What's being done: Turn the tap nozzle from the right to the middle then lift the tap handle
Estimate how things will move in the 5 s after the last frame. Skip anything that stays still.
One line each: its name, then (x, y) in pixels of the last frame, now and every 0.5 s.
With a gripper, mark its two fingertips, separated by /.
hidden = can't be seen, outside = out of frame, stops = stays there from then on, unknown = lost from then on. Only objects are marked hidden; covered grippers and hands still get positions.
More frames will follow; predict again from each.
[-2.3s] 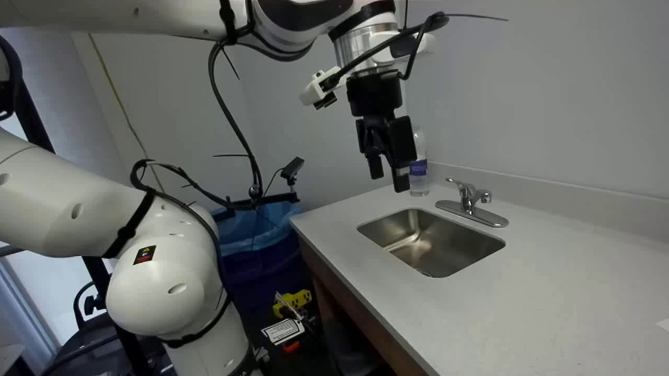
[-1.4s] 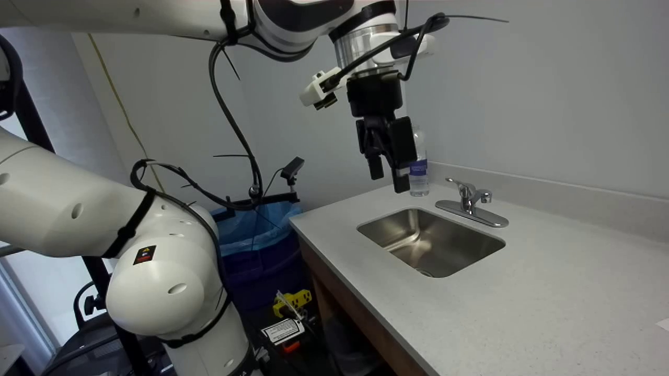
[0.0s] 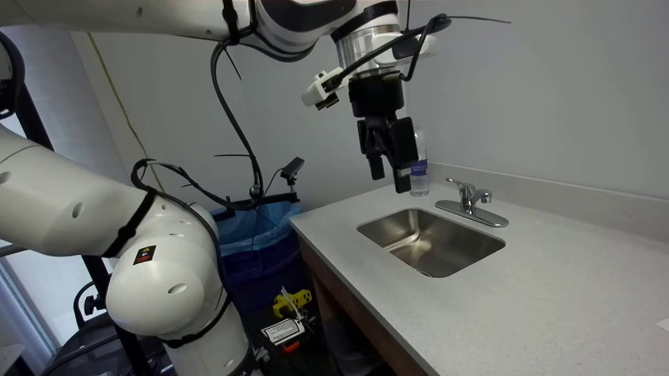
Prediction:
gripper: (404, 191)/(381, 180) (418, 179)/(392, 171) (416, 171)/(389, 167) (422, 176)/(395, 172) (423, 179)/(397, 174) (423, 179)/(397, 175) (433, 179)/(410, 173) (450, 181)/(431, 173) (473, 178)/(455, 169) (490, 178)/(473, 168) (506, 186)/(488, 175)

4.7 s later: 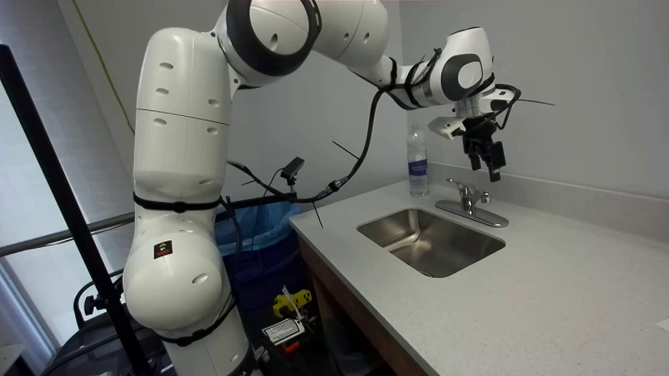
chrome tap nozzle: (480, 196) (480, 196) (480, 196) (480, 196) (479, 196) (476, 197) (468, 197) (459, 197) (452, 195) (446, 194) (442, 193)
gripper: (495, 181)/(478, 170) (510, 189)/(492, 178) (511, 196)/(493, 184) (508, 203)/(490, 191) (509, 206)/(491, 194) (508, 206)/(489, 194) (497, 208)/(477, 196) (483, 212)/(464, 200) (469, 209)/(450, 198) (457, 205)/(439, 195) (454, 204)/(435, 195)

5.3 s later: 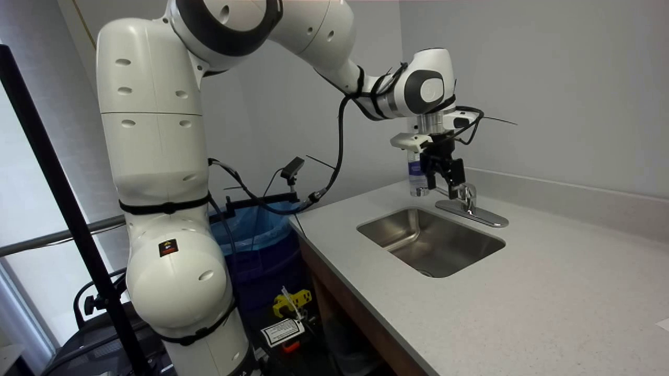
gripper: (453, 198)/(433, 189) (455, 188)/(434, 180) (458, 193)/(438, 185) (467, 195)/(446, 186) (468, 197)/(447, 188) (469, 183)/(449, 174) (472, 177)/(453, 167) (472, 176)/(453, 167) (475, 176)/(456, 167) (481, 169)/(461, 159) (481, 156)/(459, 146)

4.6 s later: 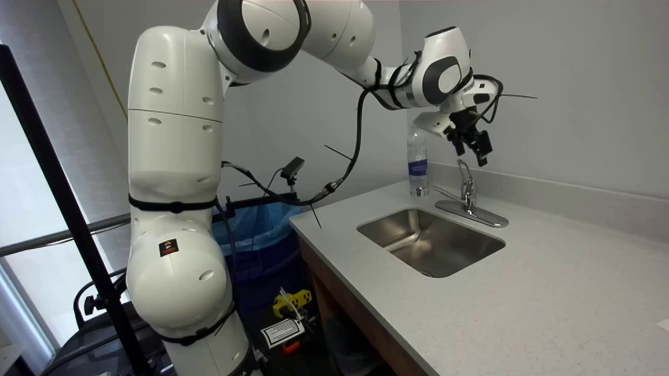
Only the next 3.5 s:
gripper: (483, 165)/(462, 155) (478, 155)/(456, 145) (464, 156)/(440, 146) (456, 157)/(431, 146) (448, 161)/(425, 150) stops

